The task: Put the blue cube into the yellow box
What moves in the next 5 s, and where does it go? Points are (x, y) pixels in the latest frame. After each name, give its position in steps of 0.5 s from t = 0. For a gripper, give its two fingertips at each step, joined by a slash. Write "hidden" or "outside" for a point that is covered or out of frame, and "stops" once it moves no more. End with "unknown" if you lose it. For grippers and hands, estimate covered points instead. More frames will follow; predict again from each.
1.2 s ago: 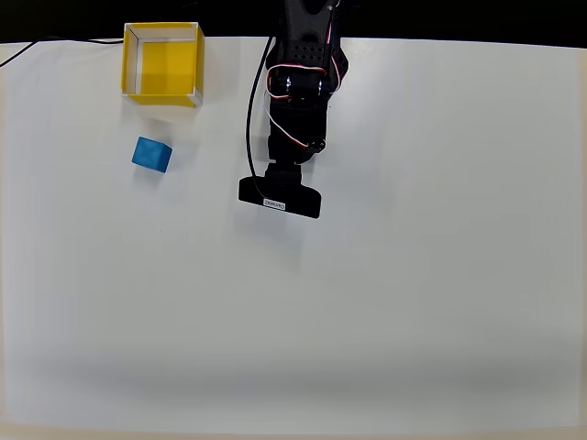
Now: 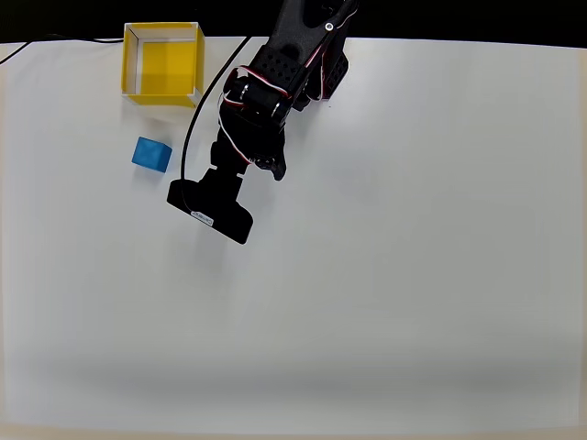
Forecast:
blue cube: (152, 155) (152, 155) (152, 155) (152, 155) (152, 155) (153, 156) (155, 157) (153, 151) (146, 140) (139, 128) (136, 92)
gripper: (242, 169)/(272, 178) (155, 172)/(207, 198) (122, 136)/(174, 173) (113, 139)/(163, 177) (120, 151)/(166, 190) (143, 151)/(187, 186) (148, 150)/(187, 176) (146, 151)/(167, 163) (144, 150)/(164, 162) (131, 118)/(150, 136) (118, 57)/(131, 81)

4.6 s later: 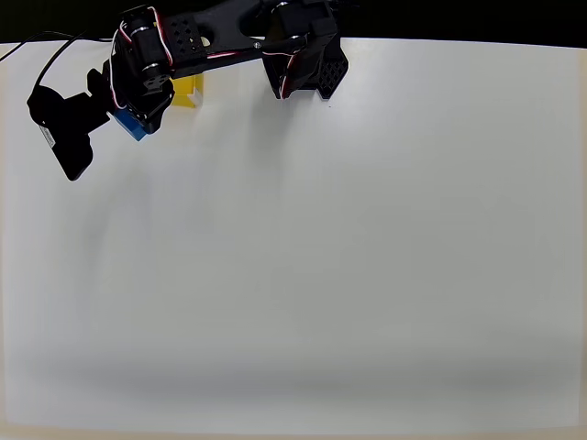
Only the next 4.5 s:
blue cube: (133, 121) (137, 85) (144, 58) (160, 66) stops
gripper: (125, 109)/(144, 129) (122, 50)/(134, 74) (139, 44)/(146, 68) (157, 54)/(163, 76) (161, 48)/(166, 77) (170, 40)/(178, 82) (156, 37)/(159, 46) (175, 140)/(175, 140) (262, 185)/(262, 185) (282, 168)/(282, 168)

